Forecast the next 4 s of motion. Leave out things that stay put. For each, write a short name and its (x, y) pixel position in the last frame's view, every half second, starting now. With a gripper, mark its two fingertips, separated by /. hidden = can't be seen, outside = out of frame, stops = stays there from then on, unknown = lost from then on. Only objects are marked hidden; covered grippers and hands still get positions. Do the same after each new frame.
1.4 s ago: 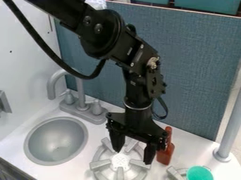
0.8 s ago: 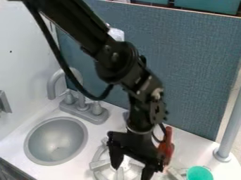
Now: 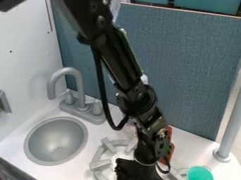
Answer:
green toy broccoli: hidden hidden hidden (130, 160) (119, 155) (118, 155) (120, 156) stops
black robot gripper: (125, 179)/(150, 179) (128, 179)/(149, 179) (135, 179)/(148, 179) (125, 161)/(137, 166) (113, 153)/(126, 157) (113, 153)/(125, 156) (112, 154)/(128, 157) (106, 153)/(130, 157) (102, 152)/(131, 157)

